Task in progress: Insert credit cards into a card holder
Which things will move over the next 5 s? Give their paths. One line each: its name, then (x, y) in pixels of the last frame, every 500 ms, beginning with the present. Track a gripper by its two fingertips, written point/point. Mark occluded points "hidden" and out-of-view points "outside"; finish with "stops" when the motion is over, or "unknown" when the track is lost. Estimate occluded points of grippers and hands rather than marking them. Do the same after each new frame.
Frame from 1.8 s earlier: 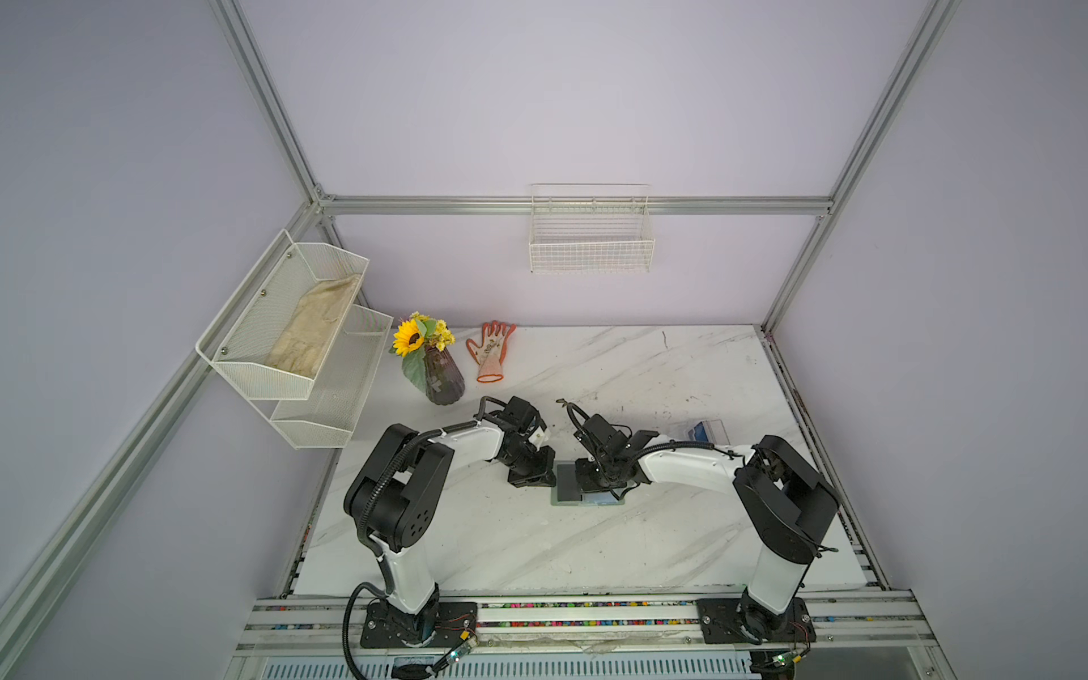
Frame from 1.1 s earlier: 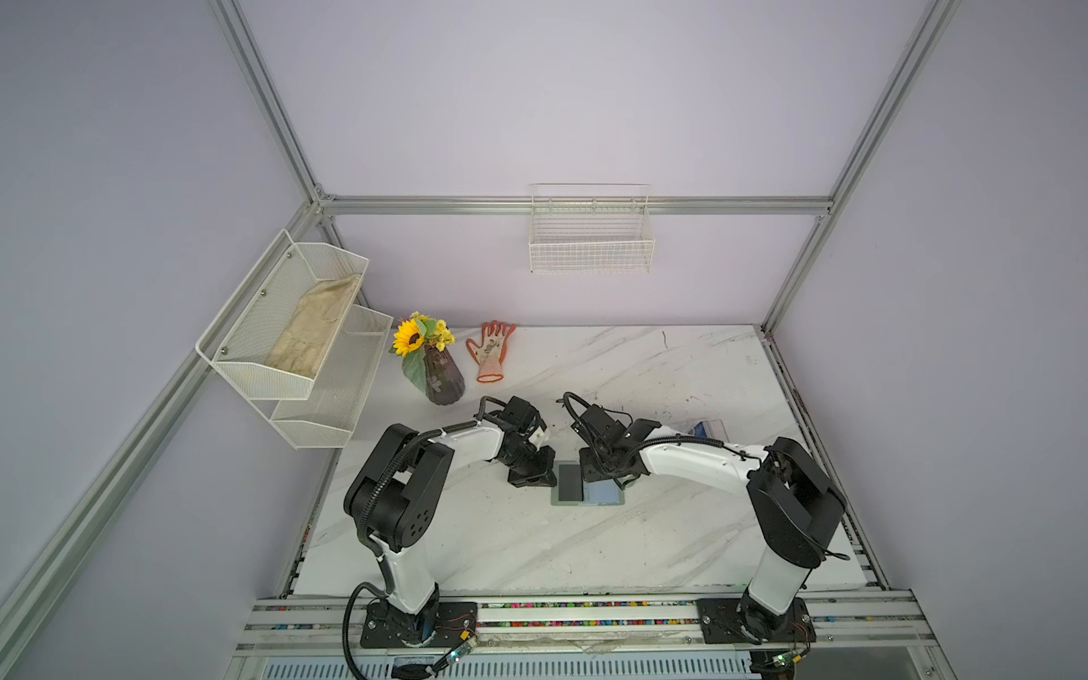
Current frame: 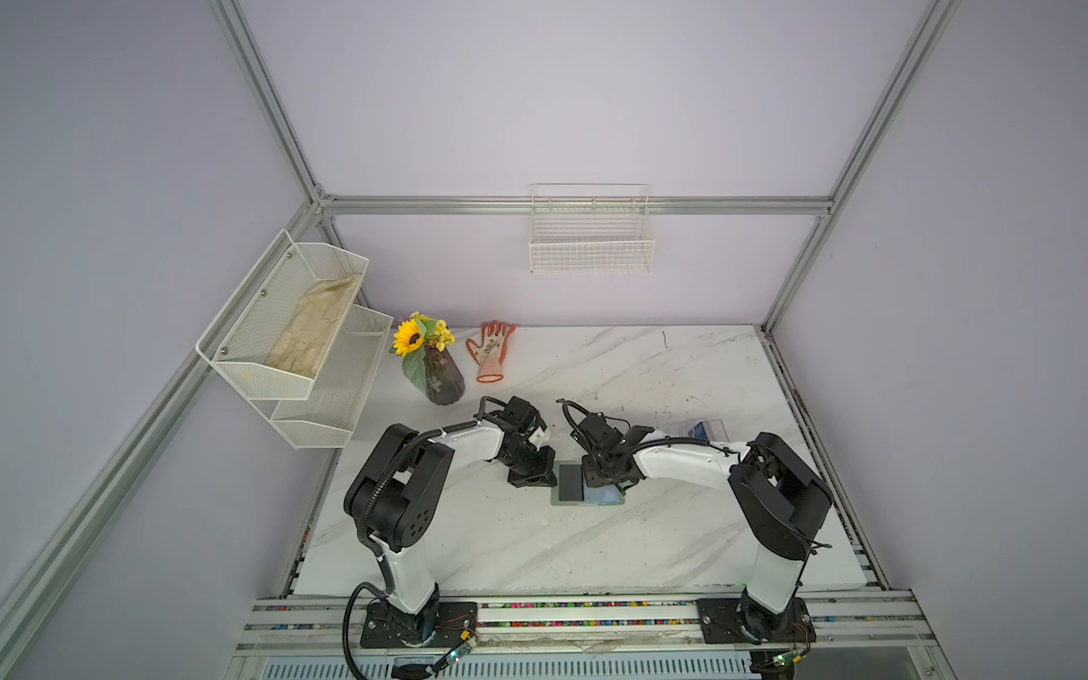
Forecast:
robot's right gripper: (594, 475)/(605, 473) (594, 474)/(596, 474) (593, 473)/(595, 473) (584, 472)/(586, 471) (575, 471)/(579, 471) (567, 471)/(577, 470) (570, 478)/(581, 476) (573, 479)/(583, 478) (574, 480)/(585, 479) (577, 479)/(587, 478) (582, 478)/(592, 476)

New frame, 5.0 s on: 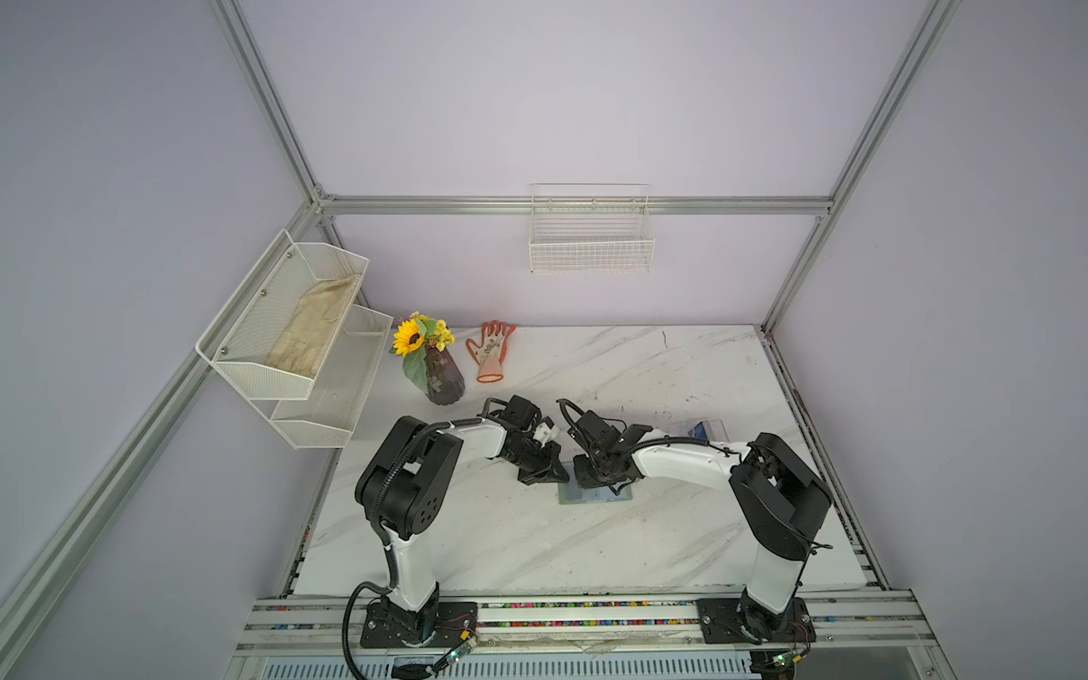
robot's right gripper: (582, 478)/(591, 476) (612, 470)/(622, 469) (598, 468)/(605, 467) (590, 485)/(596, 484) (625, 464)/(637, 464) (701, 423)/(715, 424) (708, 435)/(723, 434) (704, 445)/(725, 442) (701, 443)/(722, 439) (706, 437)/(716, 435) (707, 436)/(714, 435)

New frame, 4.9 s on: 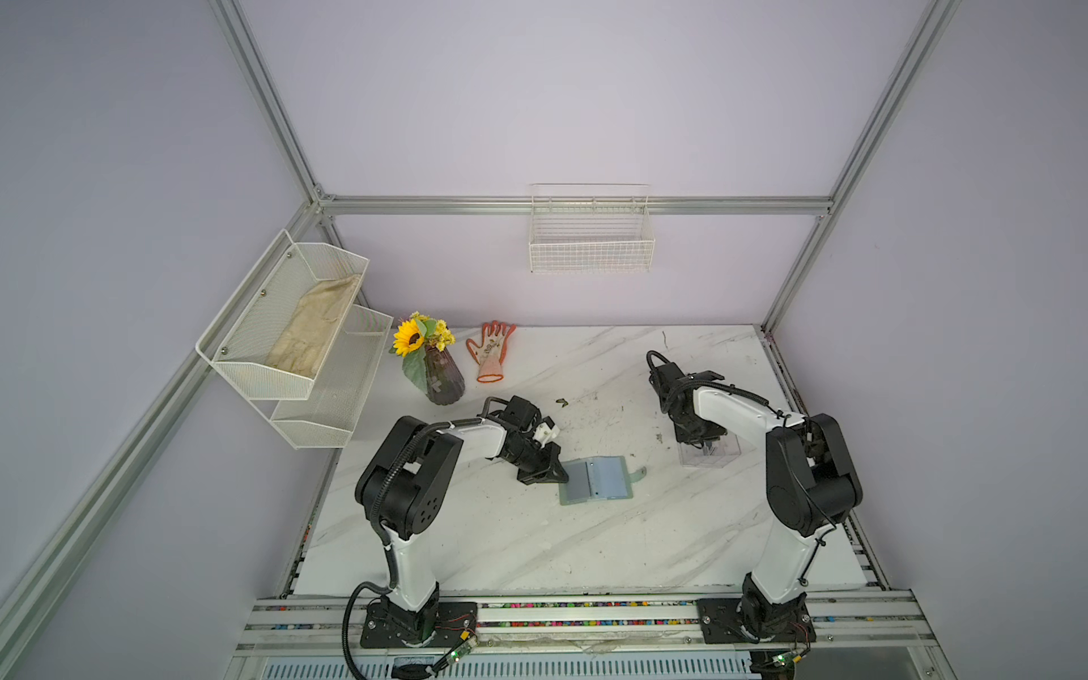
blue credit card: hidden hidden hidden hidden hidden (652, 444) (597, 474) stops
robot's right gripper: (707, 436)/(713, 435) (710, 435)/(717, 434) (722, 436)/(722, 436) (722, 438)/(722, 438) (713, 425)/(713, 425) (649, 437)/(649, 437) (601, 472)/(601, 472) stops

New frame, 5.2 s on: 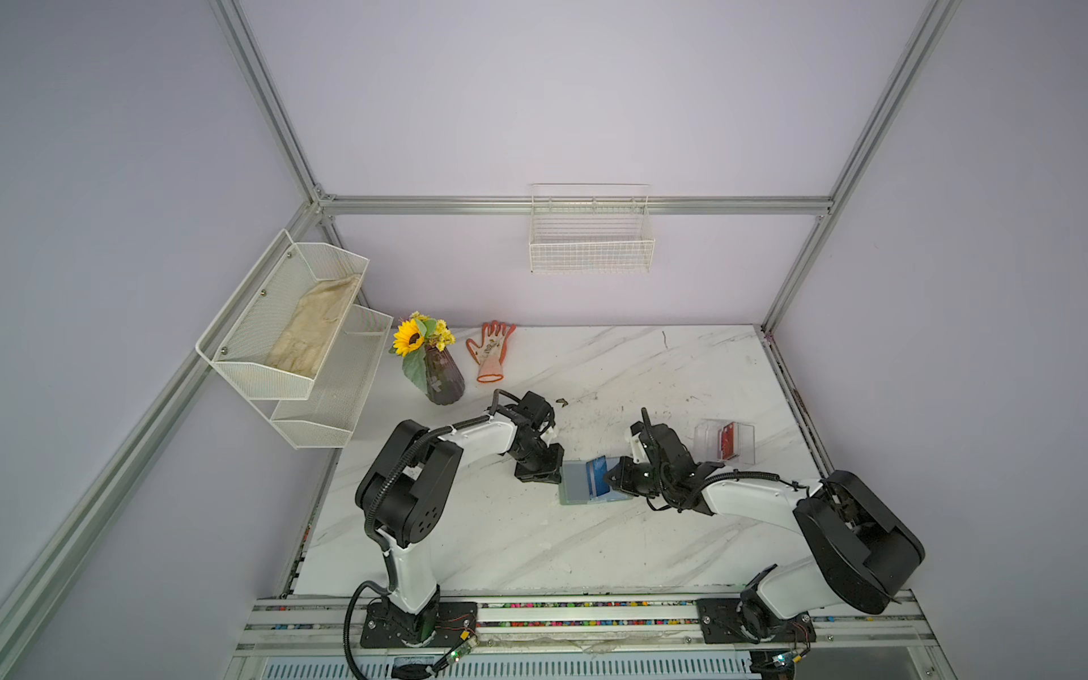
blue credit card: (597, 476) (595, 478) (591, 478) (583, 479) (575, 479) (577, 482) (584, 485) (585, 486) (585, 486) stops
robot's right gripper: (604, 479)/(604, 479) (602, 480)/(602, 480) (600, 481)/(600, 481) (597, 483)/(597, 483) (584, 484)/(584, 484) (585, 487)/(589, 489) (588, 488)/(600, 490) (603, 469)/(619, 471) (606, 480)/(631, 481) (604, 482)/(624, 481) (604, 480)/(617, 480)

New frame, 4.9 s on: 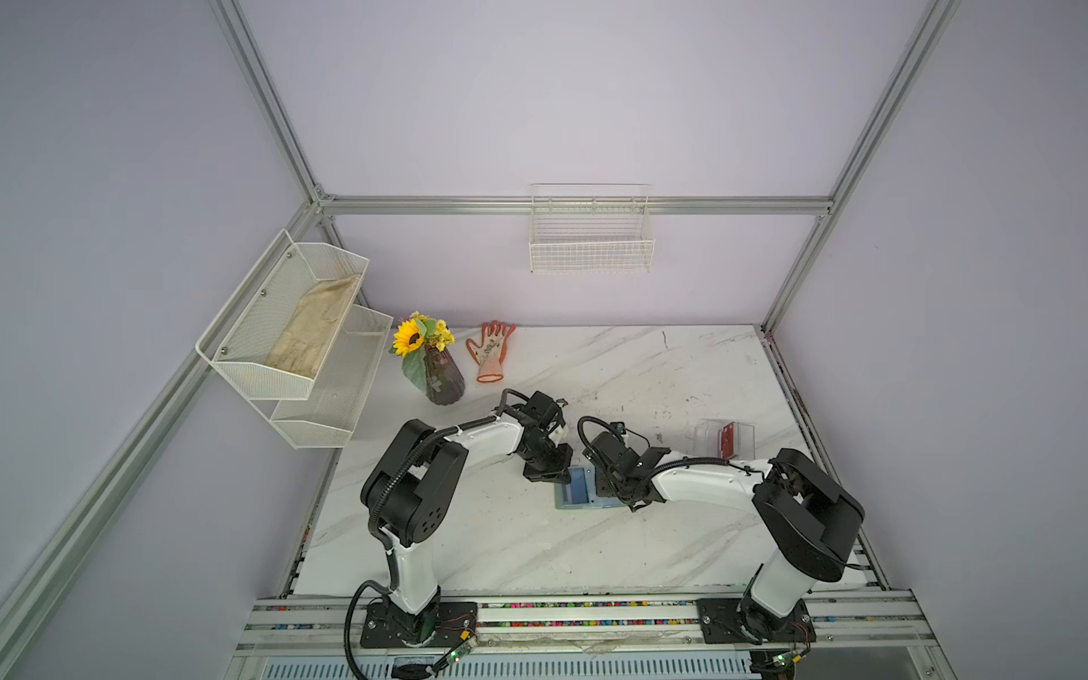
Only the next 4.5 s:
robot's right gripper: (604, 480)/(617, 480) (605, 483)/(616, 482) (604, 484)/(612, 483) (599, 482)/(607, 481) (599, 483)/(604, 482) (594, 480)/(602, 479) (590, 479)/(599, 478) (586, 480)/(594, 478) (573, 482)/(584, 480) (562, 495)/(578, 493)

